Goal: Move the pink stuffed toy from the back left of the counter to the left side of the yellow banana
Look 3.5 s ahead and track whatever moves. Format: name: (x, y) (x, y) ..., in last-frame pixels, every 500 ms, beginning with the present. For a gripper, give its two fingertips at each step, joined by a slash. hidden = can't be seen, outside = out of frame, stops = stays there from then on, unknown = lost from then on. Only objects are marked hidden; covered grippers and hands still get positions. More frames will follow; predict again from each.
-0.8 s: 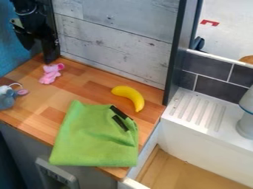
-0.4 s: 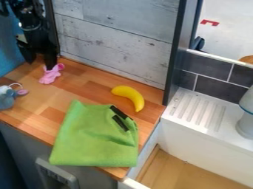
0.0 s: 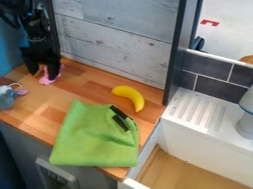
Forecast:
pink stuffed toy: (51, 74) (53, 70) (63, 68) (82, 68) (92, 77) (98, 84) (100, 86) (100, 86)
black robot gripper: (33, 75)/(52, 80) (42, 73)/(55, 77) (55, 71)/(65, 74) (74, 72)/(83, 75) (83, 80)/(92, 84) (90, 88)/(98, 91) (79, 73)/(96, 76) (65, 64)/(87, 67)

